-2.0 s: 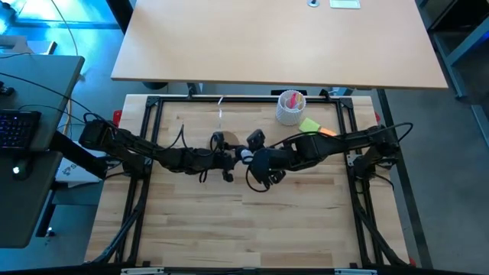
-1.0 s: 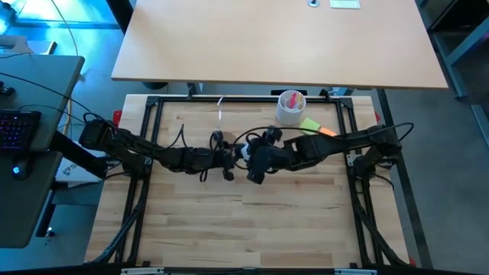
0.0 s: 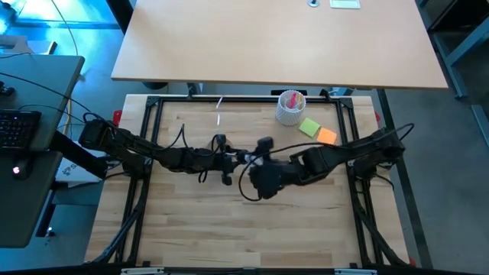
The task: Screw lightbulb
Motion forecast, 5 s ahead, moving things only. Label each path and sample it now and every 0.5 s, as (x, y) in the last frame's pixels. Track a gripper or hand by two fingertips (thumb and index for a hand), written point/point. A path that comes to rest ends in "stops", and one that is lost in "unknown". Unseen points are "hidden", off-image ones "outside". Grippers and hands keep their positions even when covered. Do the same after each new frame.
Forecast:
white light bulb: (254, 160) (255, 160) (256, 162) (256, 164) (256, 166) stops
robot's left gripper: (245, 152)/(246, 160) (244, 151)/(245, 159) (245, 154)/(245, 162) (245, 155)/(245, 163) (245, 156)/(245, 163) (246, 160)/(245, 167) (246, 162)/(245, 170) (246, 161)/(245, 169) (245, 158)/(245, 166) (245, 158)/(245, 166) (246, 162)/(246, 170)
robot's right gripper: (249, 172)/(247, 153) (274, 172)/(285, 157) (263, 175)/(272, 160) (254, 173)/(262, 157) (252, 176)/(257, 159) (257, 181)/(254, 167) (254, 186)/(253, 168) (255, 179)/(263, 159) (260, 185)/(271, 170) (252, 176)/(262, 161) (254, 178)/(256, 162)

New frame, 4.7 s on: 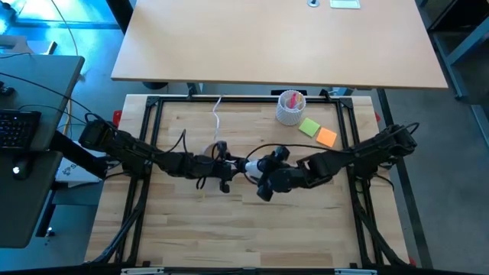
robot's right gripper: (251, 176)/(258, 161) (258, 180)/(254, 165) (256, 186)/(253, 168) (255, 181)/(258, 161) (268, 193)/(277, 178) (258, 183)/(267, 169) (260, 182)/(268, 166) (256, 182)/(263, 166) (254, 180)/(258, 166) (257, 182)/(255, 170) (253, 186)/(253, 167)

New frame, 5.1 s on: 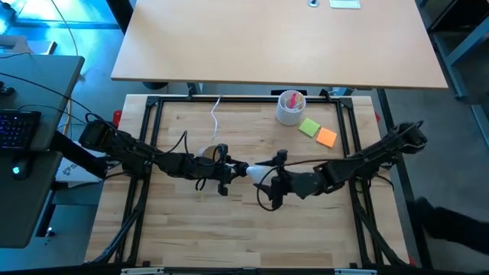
white light bulb: (258, 173) (258, 173) (258, 172) (257, 177) (257, 182) stops
human hand: outside (458, 106)/(455, 114) (454, 61)/(453, 70) outside outside outside outside outside outside outside outside
robot's right gripper: (254, 184)/(255, 165) (272, 190)/(280, 173) (259, 184)/(268, 170) (252, 179)/(260, 164) (256, 187)/(255, 174) (256, 191)/(254, 177) (254, 196)/(253, 177) (266, 189)/(275, 174) (254, 186)/(261, 172) (255, 185)/(256, 170) (259, 190)/(255, 176)

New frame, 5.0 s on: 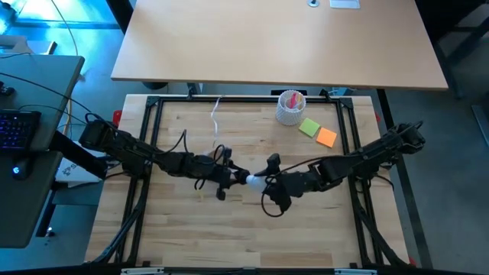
robot's right gripper: (259, 190)/(255, 176) (256, 191)/(256, 170) (260, 189)/(268, 173) (257, 185)/(263, 172) (261, 189)/(258, 176) (260, 191)/(258, 176) (267, 193)/(268, 174) (258, 186)/(265, 172) (256, 183)/(260, 170) (261, 187)/(257, 177) (262, 195)/(260, 177)

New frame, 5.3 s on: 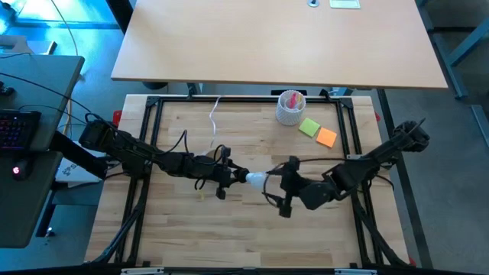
robot's right gripper: (262, 192)/(266, 173) (254, 186)/(261, 170) (257, 184)/(257, 171) (259, 187)/(255, 175) (258, 188)/(262, 168) (256, 185)/(264, 170) (256, 183)/(259, 168) (261, 183)/(256, 172) (261, 185)/(257, 170) (262, 187)/(266, 169) (256, 185)/(262, 168)

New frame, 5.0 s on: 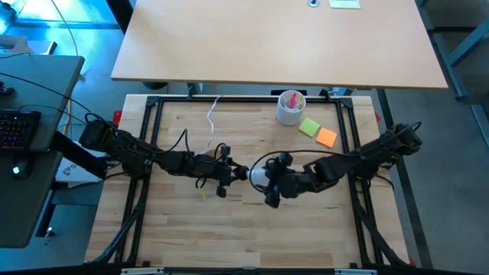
white light bulb: (258, 176) (258, 176) (258, 177) (258, 177) (258, 177) (260, 175) (261, 173) (271, 175) (280, 178) stops
lamp with round wooden base: (223, 163) (223, 163) (223, 164) (223, 164) (223, 164) (223, 164) (223, 163) (229, 146) (235, 129) (237, 123) (237, 125)
robot's left gripper: (245, 168)/(245, 176) (246, 168)/(245, 176) (246, 169)/(245, 177) (245, 169)/(244, 177) (245, 170)/(244, 177) (245, 169)/(244, 177) (245, 169)/(244, 176) (249, 162)/(248, 170) (247, 117)/(249, 125) (241, 110)/(242, 117) (233, 107)/(236, 119)
robot's right gripper: (256, 185)/(262, 168) (259, 180)/(257, 166) (261, 181)/(256, 167) (261, 186)/(262, 166) (266, 190)/(272, 173) (253, 186)/(259, 169) (262, 180)/(262, 166) (282, 181)/(285, 167) (281, 186)/(286, 175) (278, 181)/(283, 171) (277, 187)/(281, 177)

